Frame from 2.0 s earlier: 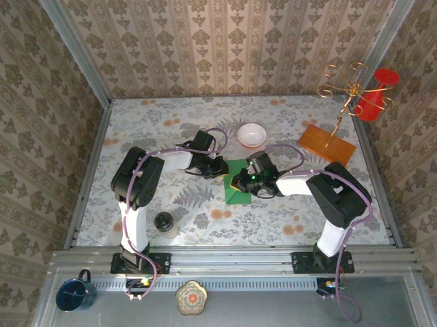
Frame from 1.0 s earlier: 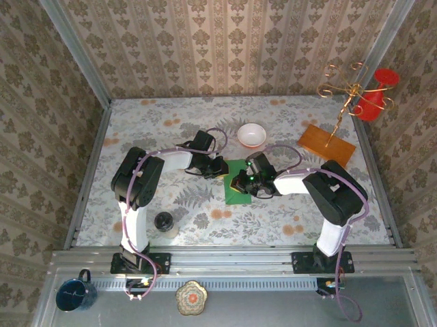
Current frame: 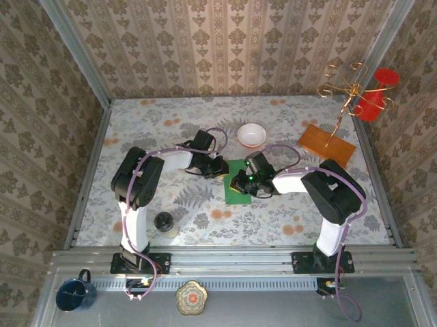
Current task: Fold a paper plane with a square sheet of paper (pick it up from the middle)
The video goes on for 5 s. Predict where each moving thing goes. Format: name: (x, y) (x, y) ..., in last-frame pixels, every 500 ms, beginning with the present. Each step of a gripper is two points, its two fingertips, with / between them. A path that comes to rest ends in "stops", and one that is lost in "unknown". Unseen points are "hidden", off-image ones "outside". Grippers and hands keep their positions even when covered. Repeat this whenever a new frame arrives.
robot's left gripper: (226, 174)/(228, 173) (213, 160)/(217, 158) (206, 166)/(210, 164) (224, 177)/(224, 176) (226, 182)/(226, 182) (223, 185)/(223, 185) stops
robot's right gripper: (231, 185)/(232, 186) (227, 182)/(232, 186) (228, 183)/(232, 186) (230, 186)/(231, 186) (231, 186)/(231, 186) (231, 185)/(231, 185) (237, 184)/(238, 185) (238, 181)/(239, 182) (231, 186)/(232, 186) (238, 192)/(239, 192) (233, 182)/(234, 182)

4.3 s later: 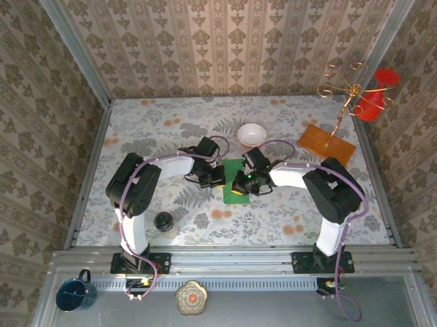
robot's left gripper: (223, 185)/(224, 185) (223, 185)/(223, 185) (223, 185)/(224, 185) (226, 180)/(227, 180) (230, 192)/(230, 192) (230, 197)/(231, 197) (230, 198)/(230, 198) (219, 209)/(220, 209) (226, 194)/(227, 194) stops

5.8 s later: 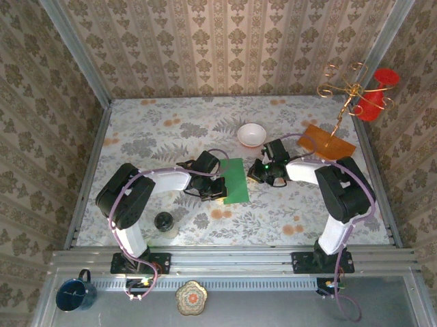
green sheet of paper: (234, 181) (232, 184) (232, 184) (232, 184) (232, 184) (232, 182) (231, 179) (222, 159) (221, 152) (225, 151) (220, 156)
robot's left gripper: (225, 197)/(225, 197) (223, 198)/(223, 198) (222, 186)/(224, 186) (220, 186)/(222, 186) (219, 187)/(221, 187) (219, 187)/(221, 187) (213, 184)/(217, 181) (208, 168)/(217, 159) (213, 161)/(219, 153) (215, 157)/(218, 153) (216, 158)/(216, 157)
robot's right gripper: (249, 175)/(249, 176) (237, 182)/(239, 182) (244, 184)/(249, 188) (241, 185)/(245, 188) (236, 186)/(240, 189) (231, 186)/(234, 188) (232, 186)/(233, 186) (224, 160)/(224, 161) (223, 152)/(224, 153) (224, 151)/(225, 152) (228, 152)/(231, 155)

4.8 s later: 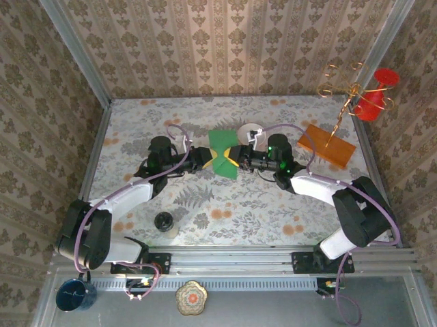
green sheet of paper: (224, 154) (214, 158) (192, 163) (196, 168) (199, 170) (199, 171) (199, 172) (223, 180) (229, 183) stops
robot's left gripper: (216, 156)/(217, 154) (208, 160)/(208, 160) (189, 159)/(190, 159) (196, 170)/(199, 171) (198, 170)/(212, 168) (158, 176)/(177, 164) (162, 176)/(180, 164) (172, 181)/(190, 170) (198, 189)/(214, 182) (212, 196)/(221, 192) (213, 198)/(220, 194)
robot's right gripper: (225, 152)/(226, 154) (241, 151)/(247, 156) (257, 159)/(266, 164) (262, 162)/(271, 167) (255, 169)/(265, 173) (202, 176)/(210, 177) (197, 178)/(205, 179) (221, 189)/(229, 188) (235, 178)/(242, 180) (237, 187)/(242, 190) (236, 187)/(241, 189)

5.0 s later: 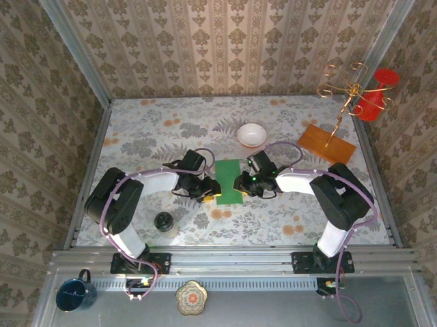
robot's left gripper: (213, 198)/(220, 194) (215, 198)/(220, 195) (218, 189)/(222, 187) (219, 190)/(222, 187) (220, 187)/(220, 187) (220, 182)/(220, 181) (220, 181)/(220, 181) (219, 182)/(220, 181) (219, 182)/(220, 182) (203, 178)/(209, 173) (219, 176)/(223, 174)
robot's right gripper: (236, 187)/(241, 189) (236, 187)/(241, 189) (236, 187)/(241, 189) (236, 187)/(241, 189) (234, 180)/(243, 183) (230, 181)/(246, 176) (222, 201)/(233, 185) (226, 195)/(232, 184) (225, 193)/(230, 186) (225, 195)/(226, 195) (226, 200)/(226, 200)

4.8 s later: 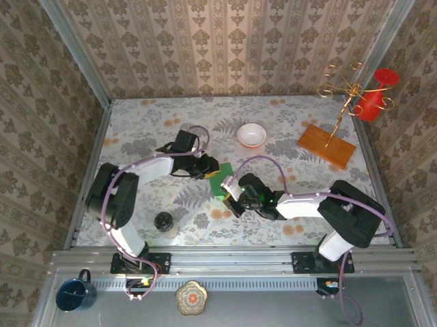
robot's left gripper: (215, 173)/(219, 170) (220, 179)/(223, 178) (220, 179)/(222, 178) (220, 179)/(222, 178) (221, 179)/(223, 178) (221, 179)/(223, 179) (221, 179)/(223, 179) (221, 179)/(223, 179) (221, 179)/(223, 178) (214, 177)/(218, 175) (222, 185)/(224, 184)
robot's right gripper: (225, 198)/(226, 198) (227, 202)/(228, 201) (227, 193)/(228, 193) (232, 191)/(233, 191) stops

